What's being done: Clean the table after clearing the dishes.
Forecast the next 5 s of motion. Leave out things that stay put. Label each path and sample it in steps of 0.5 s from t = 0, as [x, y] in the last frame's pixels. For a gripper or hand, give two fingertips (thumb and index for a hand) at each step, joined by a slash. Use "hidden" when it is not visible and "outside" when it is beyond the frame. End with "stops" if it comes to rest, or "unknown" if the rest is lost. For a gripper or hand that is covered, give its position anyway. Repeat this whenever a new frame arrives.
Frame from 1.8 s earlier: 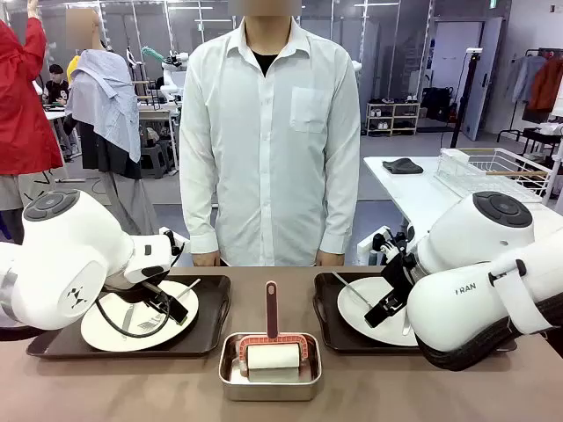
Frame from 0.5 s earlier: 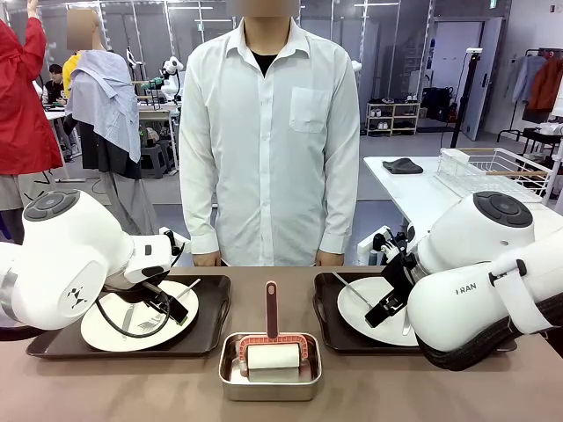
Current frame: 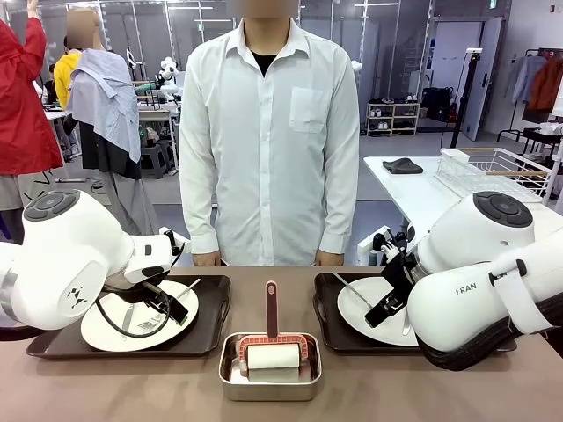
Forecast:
dark brown tray: [135, 316] [135, 316] [135, 316] [135, 316] [135, 316] [135, 316] [135, 316] [135, 316] [146, 306] [212, 265] [319, 216]
white plate: [140, 316] [140, 316] [140, 316] [140, 316] [140, 316] [140, 316] [140, 316] [140, 316] [149, 305] [212, 264] [317, 214]
silver knife: [130, 308] [130, 308] [130, 308] [130, 308] [130, 308] [130, 308] [130, 308] [130, 308] [140, 298] [201, 260] [306, 214]
silver fork: [167, 307] [167, 307] [167, 307] [167, 307] [167, 307] [167, 307] [167, 307] [167, 307] [175, 297] [232, 259] [332, 212]
hand on the left: [217, 267]/[211, 273] [217, 267]/[211, 273] [217, 267]/[211, 273] [216, 267]/[210, 273] [215, 267]/[209, 273] [205, 265]/[199, 272] [129, 259]/[121, 267] [87, 274]/[77, 278] [94, 277]/[85, 278] [152, 246]/[145, 250] [254, 214]/[248, 222]
hand on the right: [318, 266]/[324, 273] [317, 266]/[323, 273] [316, 266]/[322, 273] [315, 266]/[322, 273] [314, 266]/[320, 273] [308, 265]/[314, 272] [272, 261]/[274, 272] [235, 274]/[242, 284] [229, 279]/[240, 286] [274, 247]/[284, 252] [344, 202]/[353, 205]
robot's left gripper: [182, 322]/[154, 303] [187, 306]/[159, 289] [188, 270]/[163, 264] [100, 229]/[92, 248] outside outside stops
robot's right gripper: [401, 301]/[372, 322] [393, 291]/[365, 310] [398, 265]/[371, 272] [463, 256]/[446, 232] outside outside stops

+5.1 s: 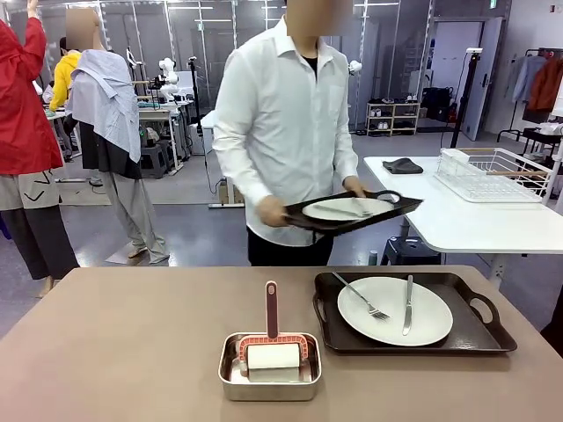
dark brown tray: [349, 212] [408, 200] [405, 193] [414, 190] [420, 187] stops
white plate: [347, 209] [406, 198] [398, 190] [411, 187] [419, 186] stops
silver knife: [338, 209] [400, 201] [396, 193] [409, 189] [417, 187] [418, 187] [419, 187] [421, 180] [426, 153] [428, 136] [424, 136]
silver fork: [361, 207] [410, 193] [403, 186] [414, 184] [421, 183] stops
dark gray cloth: [403, 166] [403, 166] [403, 166] [403, 166] [403, 166] [403, 166] [403, 166] [406, 164] [422, 150] [431, 141] [426, 142]
hand on the left: [287, 215]/[281, 224] [391, 219]/[383, 225] [411, 207]/[405, 214] [419, 197]/[413, 204] [424, 188]/[419, 195] [426, 180]/[420, 187] [422, 183]/[416, 188] [431, 175]/[422, 181] [431, 152]/[425, 159] [428, 138]/[424, 146] [420, 137]/[418, 145]
hand on the right: [361, 194]/[369, 197] [376, 183]/[366, 186] outside outside outside outside [389, 164]/[385, 168] outside outside [415, 124]/[421, 131] [413, 130]/[420, 136]
robot's left gripper: outside [18, 219]/[11, 235] [111, 253]/[113, 240] [116, 318]/[138, 288] [115, 308]/[135, 280] [162, 292]/[183, 269] [238, 261]/[247, 246] [265, 265]/[267, 252] [267, 274]/[267, 260] [272, 293]/[272, 278] [276, 318]/[276, 303]

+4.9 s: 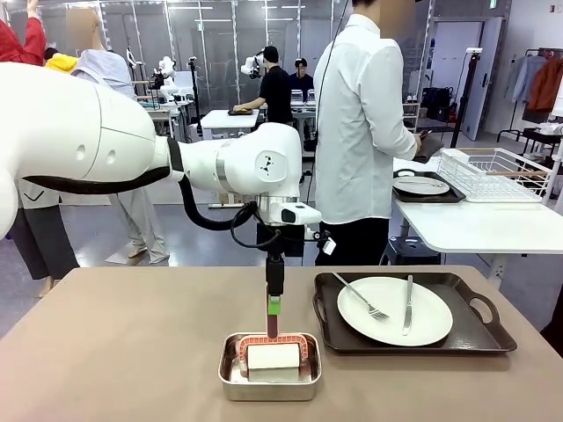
pink lint roller: [273, 339] [273, 342] [273, 343] [272, 326] [259, 301] [226, 300] [193, 298] [192, 296] [194, 299] [202, 311] [204, 319]
silver knife: [424, 137] [423, 133] [418, 138] [431, 145] [459, 141] hidden hidden hidden hidden hidden hidden
silver fork: [422, 183] [422, 183] [422, 183] [422, 183] [422, 183] [422, 183] [422, 183] [422, 183] [422, 182] [424, 156] [422, 141]
dark gray cloth: [426, 143] [425, 139] [420, 137] [406, 138] [396, 139] hidden hidden hidden [394, 160] [417, 146] [427, 139]
hand on the left: [420, 137]/[418, 145] [422, 135]/[420, 143] [422, 137]/[420, 145] [439, 137]/[435, 145] [460, 138]/[455, 146] [441, 160]/[434, 167] [423, 182]/[414, 187] [425, 183]/[414, 188] [425, 183]/[415, 188] [429, 155]/[423, 163] [427, 138]/[424, 147]
robot's left gripper: [276, 314]/[276, 299] [276, 323]/[276, 320] [276, 322]/[276, 321] [276, 316]/[275, 314] [257, 263]/[254, 261] [183, 269]/[177, 272] [182, 282]/[176, 287] [182, 280]/[175, 284] [183, 284]/[177, 288] [196, 298]/[191, 303] [192, 307]/[187, 312]

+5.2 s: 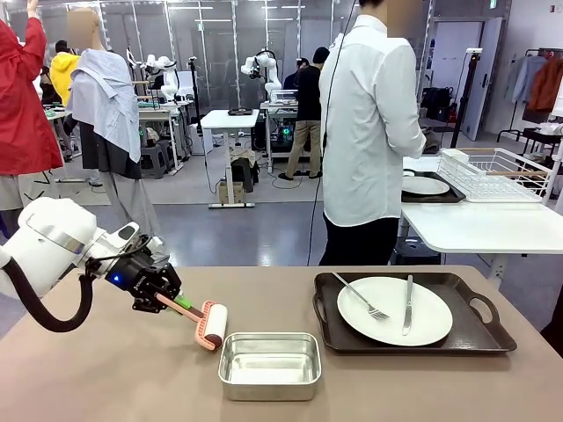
pink lint roller: [201, 320] [177, 321] [149, 321] [121, 321] [82, 321] [46, 293] [31, 271] [33, 274] [85, 269] [149, 260] [212, 251]
white plate: [421, 186] [421, 186] [421, 186] [421, 186] [421, 186] [421, 186] [421, 186] [421, 186] [418, 178] [416, 168] [413, 158]
silver fork: [420, 141] [422, 134] [419, 135] [414, 138] [413, 141] hidden [434, 132] [446, 145] hidden hidden hidden
dark gray cloth: [424, 140] [417, 137] [413, 146] [408, 157] [406, 158] [404, 148] [395, 140] [383, 151] [387, 155] [394, 157] [401, 158]
hand on the left: [423, 138]/[421, 146] [426, 132]/[425, 141] [422, 133]/[420, 142] [416, 135]/[413, 145] [417, 138]/[414, 147] [405, 139]/[401, 147] [430, 130]/[428, 137] [451, 139]/[446, 147] [444, 146]/[438, 153] [430, 150]/[425, 157] [416, 155]/[413, 161]
robot's left gripper: [190, 308]/[185, 313] [166, 309]/[161, 314] [142, 310]/[138, 315] [110, 309]/[105, 314] [72, 307]/[66, 312] [35, 294]/[29, 297] [12, 244]/[5, 248] [23, 261]/[16, 265] [22, 259]/[15, 262] [89, 194]/[85, 193] [203, 225]/[205, 219]

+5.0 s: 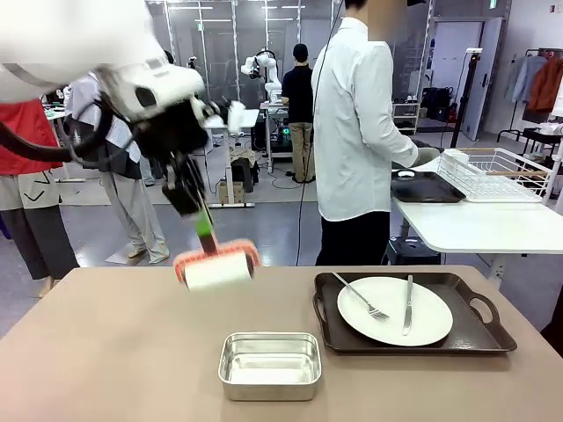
pink lint roller: [212, 251] [223, 297] [227, 300] [274, 313] [273, 333] [261, 338] stops
white plate: [413, 158] [429, 154] [435, 149] [514, 120] [518, 147] [508, 157] [511, 158] stops
dark gray cloth: [401, 158] [421, 140] [421, 142] [409, 158] hidden hidden hidden hidden [398, 166] stops
hand on the left: [416, 155]/[413, 161] [421, 148]/[421, 156] [437, 140]/[436, 149] [512, 121]/[508, 129] [528, 133]/[525, 144] [521, 142]/[518, 157] [456, 173]/[458, 183] [392, 203]/[398, 208] [354, 220]/[363, 223] [356, 219]/[366, 221] [359, 218]/[368, 220]
hand on the right: outside [407, 129]/[416, 134] outside outside outside outside outside outside [387, 161]/[387, 168] outside outside
robot's left gripper: [203, 225]/[205, 219] [218, 278]/[223, 270] [223, 281]/[227, 274] [270, 290]/[273, 284] [277, 314]/[278, 308] [266, 321]/[266, 316] [267, 324]/[267, 315] [267, 322]/[268, 306] [266, 319]/[268, 298] stops

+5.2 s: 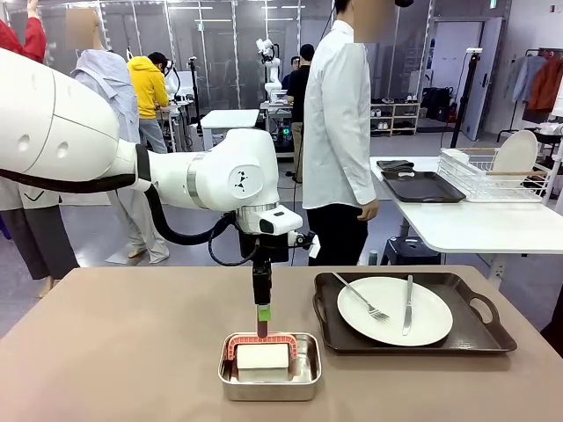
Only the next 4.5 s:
dark brown tray: [409, 313] [409, 313] [409, 313] [409, 313] [409, 313] [409, 313] [407, 311] [388, 294] [347, 244] [334, 204]
white plate: [395, 311] [395, 311] [395, 311] [395, 311] [395, 311] [395, 311] [393, 309] [377, 292] [340, 242] [330, 203]
silver knife: [408, 306] [408, 306] [408, 306] [408, 306] [408, 306] [408, 306] [406, 304] [391, 289] [352, 240] [337, 200]
silver fork: [362, 299] [362, 299] [362, 299] [362, 299] [362, 299] [362, 299] [361, 298] [346, 286] [312, 239] [307, 203]
hand on the left: [360, 218]/[369, 219] [313, 229]/[306, 234] [233, 244]/[229, 249] [230, 240]/[226, 245] [264, 256]/[259, 262] [290, 271]/[286, 279] [303, 283]/[302, 295] [306, 276]/[302, 293] [280, 225]/[277, 247] [283, 188]/[284, 211]
hand on the right: outside [355, 211]/[357, 215] [324, 228]/[326, 236] [322, 236]/[325, 244] [362, 254]/[366, 261] [419, 264]/[423, 273] [484, 266]/[484, 280] [463, 274]/[456, 287] [408, 227]/[402, 237] [374, 185]/[368, 194]
robot's left gripper: [266, 319]/[268, 298] [227, 251]/[217, 238] [116, 223]/[95, 230] [19, 226]/[4, 253] outside outside stops

